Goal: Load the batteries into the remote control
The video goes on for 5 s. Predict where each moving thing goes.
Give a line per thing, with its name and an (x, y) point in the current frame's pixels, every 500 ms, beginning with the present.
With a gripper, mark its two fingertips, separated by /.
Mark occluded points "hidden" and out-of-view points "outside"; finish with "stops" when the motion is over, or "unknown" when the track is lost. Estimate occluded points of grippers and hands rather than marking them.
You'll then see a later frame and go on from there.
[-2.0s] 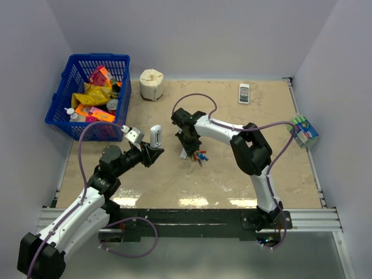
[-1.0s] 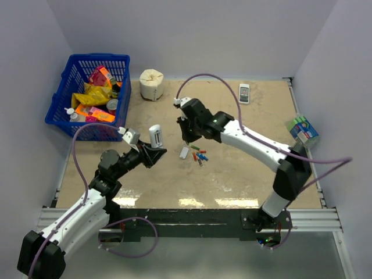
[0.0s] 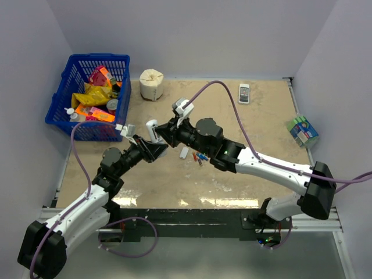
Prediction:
robot's right gripper: (156, 128)/(157, 127) (156, 125)/(157, 124) (155, 126)/(156, 125) (154, 128)/(155, 127) (155, 129)/(156, 128) (155, 128)/(158, 127) (156, 128)/(159, 126) (156, 128)/(160, 126) (156, 127)/(161, 125) (154, 128)/(162, 124) (154, 128)/(165, 122)

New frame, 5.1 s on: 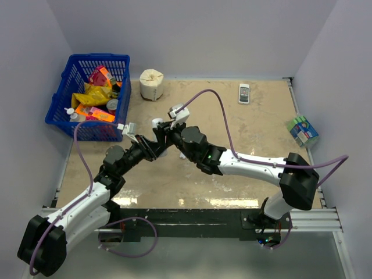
robot's right gripper: (154, 128)/(165, 122) (151, 121)/(170, 108) (172, 121)/(184, 102) (173, 129)/(177, 113) (171, 130)/(172, 121) (168, 132)/(169, 125) (168, 132)/(169, 123) (167, 129)/(168, 122) (167, 130)/(167, 125) stops

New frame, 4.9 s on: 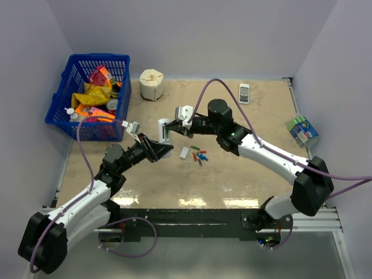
white remote control: (164, 138) (164, 138) (163, 137) (161, 138) (159, 141) (157, 146) (157, 146) (158, 145) stops
green battery: (166, 133) (165, 133) (165, 132) (164, 133) (161, 137) (159, 142) (159, 142) (160, 141) stops
green battery: (195, 148) (195, 148) (195, 148) (195, 148) (195, 148) (195, 148) (195, 148) (195, 148) (196, 148) (194, 144) (185, 138)
robot's left gripper: (170, 144)/(172, 145) (170, 145)/(172, 146) (169, 143)/(171, 144) (168, 143)/(170, 145) (162, 148)/(165, 149) (161, 155)/(163, 156) (161, 154)/(164, 154) (162, 152)/(165, 153) stops
robot's right gripper: (165, 129)/(165, 127) (166, 129)/(166, 128) (167, 134)/(167, 130) (171, 138)/(174, 124) (190, 132)/(200, 120) (198, 146)/(202, 141) (195, 144)/(198, 141) (195, 146)/(198, 144) (196, 148)/(198, 146) (197, 148)/(198, 147) (189, 137)/(190, 136)

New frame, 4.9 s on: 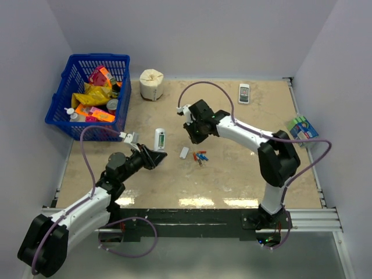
green battery: (191, 139) (169, 141) (161, 141) (160, 138) stops
robot's left gripper: (163, 152)/(166, 153) (164, 150)/(166, 151) (163, 150)/(165, 151) (166, 149)/(168, 150) (167, 148)/(169, 148) stops
robot's right gripper: (193, 141)/(194, 141) (169, 149)/(170, 148) (164, 146)/(165, 145) (163, 147)/(164, 146) (162, 141)/(163, 141) (161, 139)/(162, 138) (161, 139)/(163, 139) (162, 139)/(164, 139) (162, 138)/(163, 137) (161, 139)/(163, 139) (160, 140)/(163, 140)

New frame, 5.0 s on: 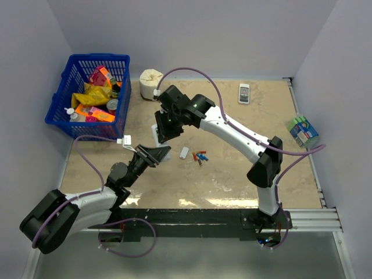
green battery: (162, 137) (161, 137) (161, 137) (161, 136) (161, 135) hidden hidden hidden hidden hidden (170, 137)
green battery: (159, 136) (159, 137) (159, 137) (158, 136) (159, 135) hidden hidden hidden hidden hidden (167, 137)
robot's right gripper: (160, 140)/(163, 140) (159, 140)/(163, 139) (156, 137)/(163, 136) (154, 126)/(164, 122) (171, 142)/(176, 130) (166, 141)/(167, 130) (167, 148)/(166, 139) (166, 146)/(165, 139) (165, 144)/(165, 138) (163, 142)/(162, 137) (164, 139)/(163, 135)

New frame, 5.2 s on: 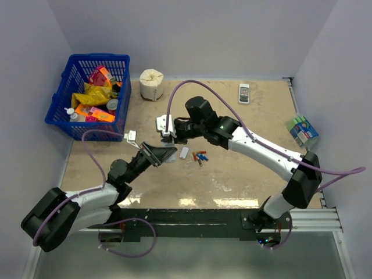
white remote control: (169, 144) (171, 146) (169, 143) (169, 142) (170, 140) (170, 139) (168, 138) (165, 140) (167, 141) (167, 140) (165, 136)
green battery: (170, 137) (172, 139) (170, 136) (171, 135) (171, 133) (171, 132) (168, 131) (166, 134) (168, 134) (168, 134) (166, 130)
green battery: (167, 137) (170, 139) (168, 136) (168, 135) (169, 133) (168, 132) (165, 132) (163, 134) (165, 134) (166, 134) (163, 130)
robot's left gripper: (176, 148)/(176, 148) (178, 152)/(178, 152) (176, 148)/(176, 149) (176, 148)/(176, 148) (177, 146)/(177, 147) (177, 146)/(177, 146) (176, 145)/(176, 145) (172, 146)/(174, 147) (174, 147)/(176, 148) (175, 147)/(176, 148) (172, 141)/(173, 142)
robot's right gripper: (162, 140)/(162, 137) (162, 132)/(162, 131) (158, 126)/(161, 110) (169, 131)/(179, 114) (169, 138)/(179, 122) (167, 138)/(174, 127) (168, 136)/(171, 130) (166, 136)/(174, 123) (165, 138)/(173, 127) (165, 138)/(170, 131) (171, 131)/(183, 118)

